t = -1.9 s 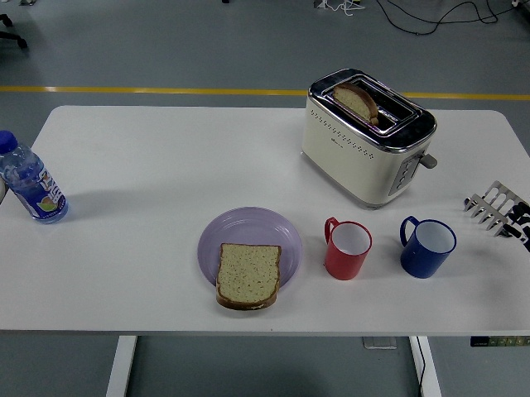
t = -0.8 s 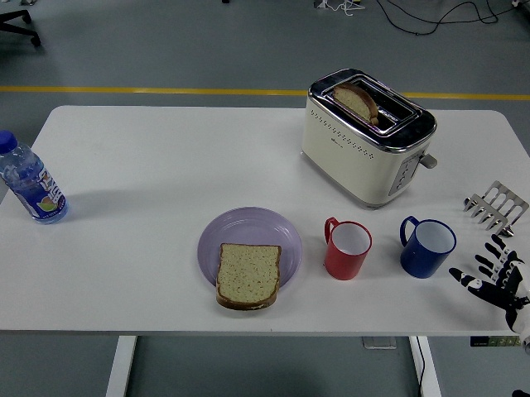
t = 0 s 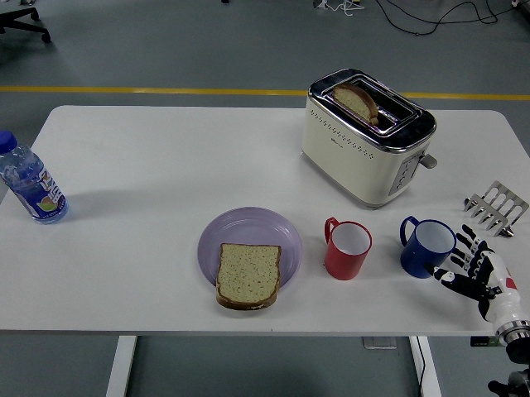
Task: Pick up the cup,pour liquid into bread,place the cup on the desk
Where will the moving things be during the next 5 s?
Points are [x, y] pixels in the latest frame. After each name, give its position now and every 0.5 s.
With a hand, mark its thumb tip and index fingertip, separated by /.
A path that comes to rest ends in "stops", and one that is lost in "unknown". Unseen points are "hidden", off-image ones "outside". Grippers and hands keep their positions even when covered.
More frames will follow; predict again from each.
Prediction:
blue mug: [427, 247] [424, 246] [424, 245] [426, 243] [426, 241] [429, 238] [430, 236] [432, 234] [431, 235] [432, 235] [442, 231]
right robot hand: [426, 266]/[464, 226] [416, 260]/[451, 222] [415, 255]/[453, 218] [415, 254]/[454, 220] [415, 251]/[455, 218] [418, 247]/[459, 212] [416, 244]/[458, 210] [417, 239]/[460, 208] [412, 241]/[452, 211] [413, 239]/[449, 215] [422, 233]/[459, 215]

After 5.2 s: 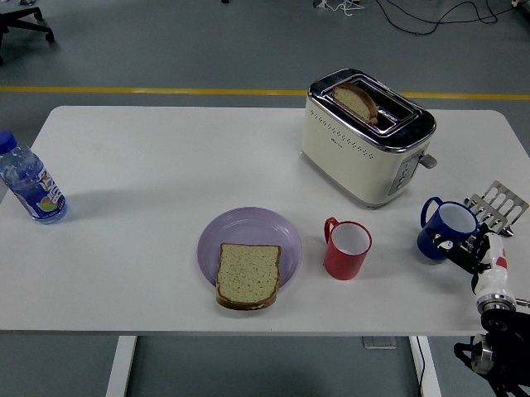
blue mug: [447, 229] [465, 215] [471, 194] [443, 177] [384, 174] [334, 172] [294, 169] [269, 170] stops
right robot hand: [428, 231]/[465, 214] [445, 217]/[485, 200] [450, 199]/[490, 178] [420, 182]/[460, 159] [362, 186]/[397, 152] [316, 192]/[339, 149] [280, 198]/[287, 146] [265, 196]/[255, 146] [268, 195]/[250, 148] stops

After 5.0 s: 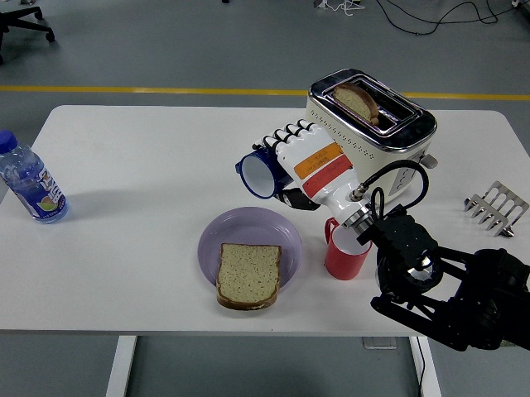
blue mug: [267, 171] [302, 161] [366, 153] [421, 170] [449, 192] [452, 212] [446, 230] [444, 240] [443, 246] [439, 250] [437, 253]
right robot hand: [272, 194]/[253, 147] [291, 187]/[298, 135] [347, 171]/[378, 127] [399, 181]/[438, 148] [427, 200]/[467, 175] [430, 218]/[470, 197] [425, 235]/[464, 214] [422, 246]/[462, 226] [422, 252]/[461, 232] [418, 256]/[457, 235] [416, 260]/[455, 238]

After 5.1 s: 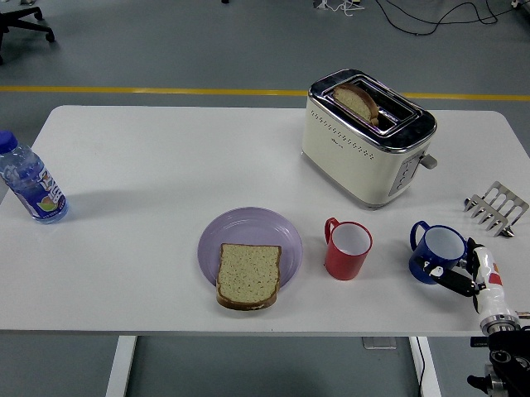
right robot hand: [416, 261]/[455, 238] [414, 265]/[453, 240] [415, 264]/[457, 227] [416, 251]/[457, 211] [456, 220]/[473, 185] [506, 185]/[494, 156] [516, 207]/[498, 186] [518, 221]/[499, 195] [516, 227]/[497, 201] [517, 228]/[499, 201] [520, 229]/[502, 202]

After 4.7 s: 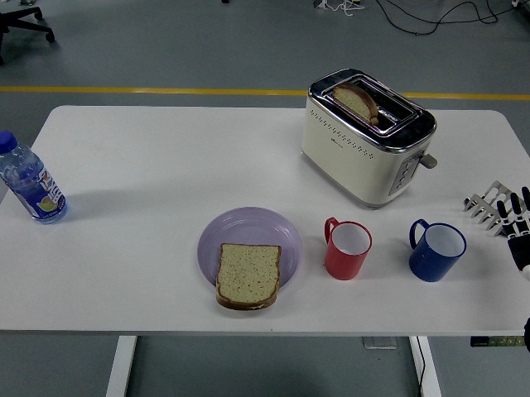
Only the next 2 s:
right robot hand: [518, 228]/[499, 202] [522, 229]/[504, 203] [527, 231]/[511, 204] stops

